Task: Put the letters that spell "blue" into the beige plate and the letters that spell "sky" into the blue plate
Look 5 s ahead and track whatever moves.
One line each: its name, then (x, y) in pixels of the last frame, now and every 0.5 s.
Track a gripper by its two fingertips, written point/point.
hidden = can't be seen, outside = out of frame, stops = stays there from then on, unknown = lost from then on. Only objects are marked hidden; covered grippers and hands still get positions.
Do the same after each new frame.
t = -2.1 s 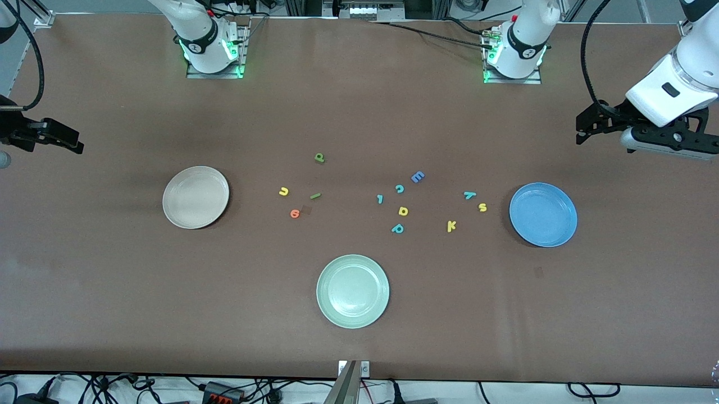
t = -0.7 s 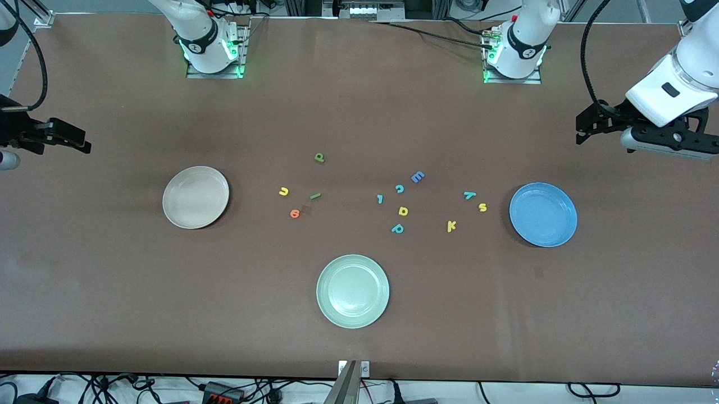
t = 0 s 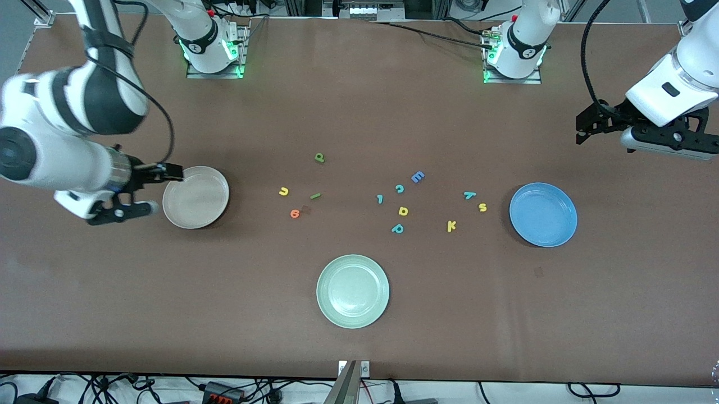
robot's left gripper: (579, 141)/(625, 149) (579, 141)/(625, 148) (550, 133)/(592, 143) (502, 172)/(538, 184) (456, 203)/(489, 209) (444, 221)/(474, 226) (440, 221)/(469, 226) (441, 225)/(466, 229) (445, 226)/(462, 229) (447, 226)/(454, 227) (450, 225)/(457, 225)
robot's right gripper: (145, 185)/(181, 178) (200, 198)/(233, 192) (227, 196)/(258, 197) (255, 195)/(284, 201) (265, 192)/(292, 200) (268, 187)/(294, 196) (272, 188)/(294, 196) (277, 188)/(295, 194) (283, 189)/(292, 192) stops

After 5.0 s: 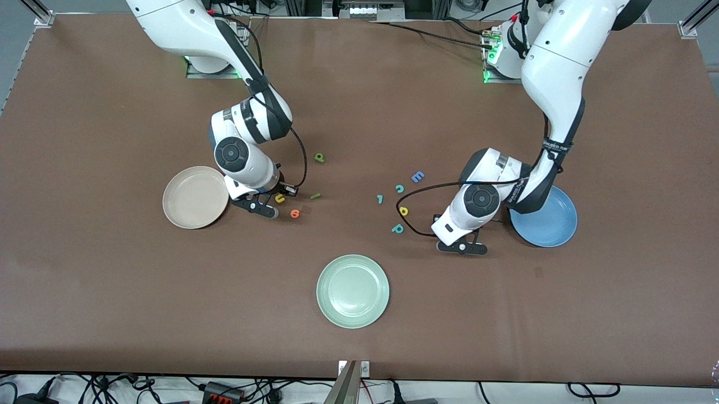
robot's left gripper: (449, 225)/(456, 226) (495, 215)/(503, 216) (532, 210)/(540, 212) (522, 207)/(539, 211) (493, 203)/(523, 208) (480, 204)/(509, 204) (477, 205)/(502, 205) (476, 209)/(494, 209) (482, 209)/(489, 209) (488, 204)/(495, 204) (521, 201)/(528, 201)
robot's right gripper: (283, 192)/(287, 193) (275, 191)/(290, 196) (271, 192)/(290, 198) (271, 193)/(287, 203) (273, 194)/(287, 206) (276, 195)/(286, 205) (279, 198)/(285, 203) (269, 201)/(276, 205) (217, 193)/(225, 197) (188, 189)/(197, 192) (186, 203)/(215, 208)

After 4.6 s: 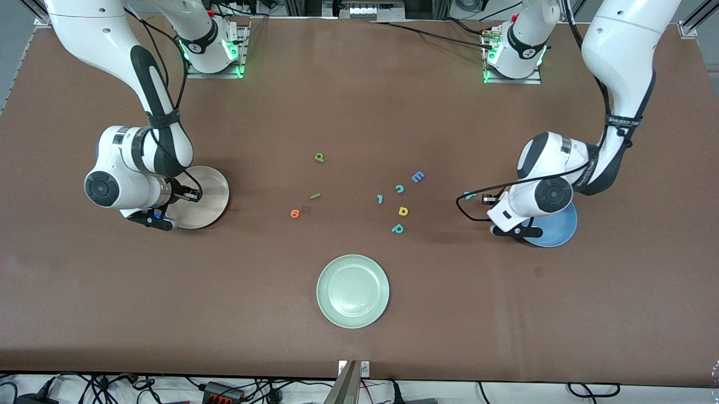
robot's left gripper: (494, 201)/(501, 201) (530, 202)/(538, 203) (528, 203)/(545, 205) (486, 184)/(516, 192) (460, 171)/(483, 191) (465, 177)/(479, 202) (463, 180)/(473, 202) (463, 182)/(471, 201) (464, 190)/(467, 197) (464, 190)/(467, 197) (480, 193)/(483, 200)
robot's right gripper: (185, 190)/(199, 193) (195, 209)/(226, 212) (246, 223)/(277, 222) (268, 223)/(295, 223) (280, 218)/(305, 220) (284, 213)/(307, 214) (285, 213)/(304, 214) (290, 214)/(299, 215) (256, 213)/(264, 214) (219, 199)/(227, 201) (209, 193)/(217, 195)

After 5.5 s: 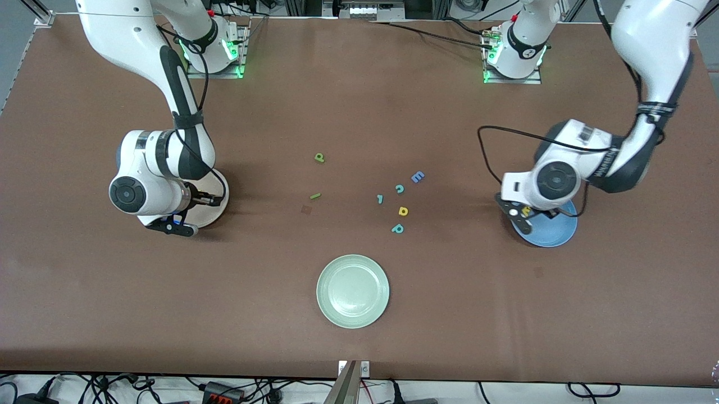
robot's left gripper: (531, 195)/(537, 202) (540, 193)/(550, 203) (531, 190)/(554, 213) (539, 194)/(566, 218) (537, 189)/(571, 211) (552, 181)/(596, 194) (583, 177)/(629, 180) (586, 162)/(632, 165) (584, 162)/(630, 164) (581, 161)/(627, 164) (578, 161)/(624, 164)
robot's right gripper: (193, 194)/(216, 199) (232, 196)/(261, 201) (275, 193)/(296, 210) (290, 191)/(304, 213) (309, 186)/(322, 208) (314, 193)/(322, 207) (322, 199)/(324, 201) (310, 203)/(311, 205) (261, 198)/(263, 200) (225, 187)/(228, 189) (214, 180)/(217, 182)

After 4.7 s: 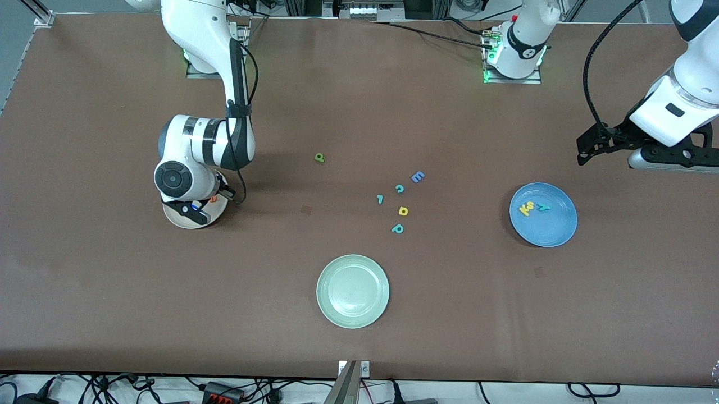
robot's right gripper: (220, 183)/(223, 185) (210, 182)/(212, 184) (198, 186)/(203, 189) (205, 184)/(229, 197) (263, 178)/(290, 189) (300, 165)/(326, 175) (312, 159)/(335, 172) (310, 155)/(333, 168) (311, 156)/(330, 168) (317, 159)/(328, 166) (319, 160)/(327, 165)

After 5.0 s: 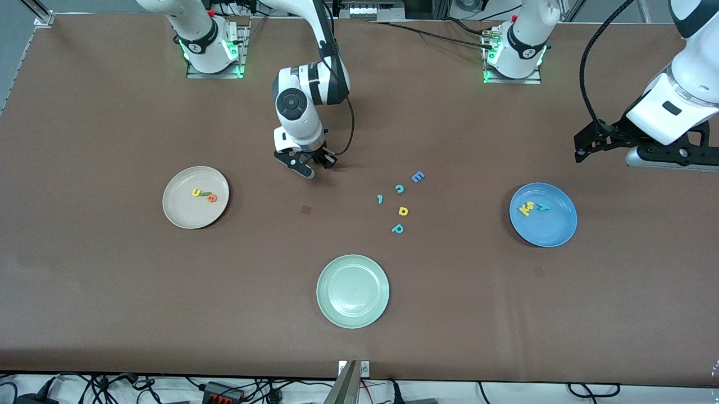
robot's right gripper: (319, 160)/(327, 165) (311, 177)/(319, 183) (245, 193)/(255, 198) (182, 191)/(193, 194) (174, 194)/(185, 196) (165, 197)/(192, 202) (161, 212)/(190, 216) (166, 231)/(198, 235) (123, 220)/(160, 224) (50, 198)/(92, 202) (12, 176)/(55, 182)

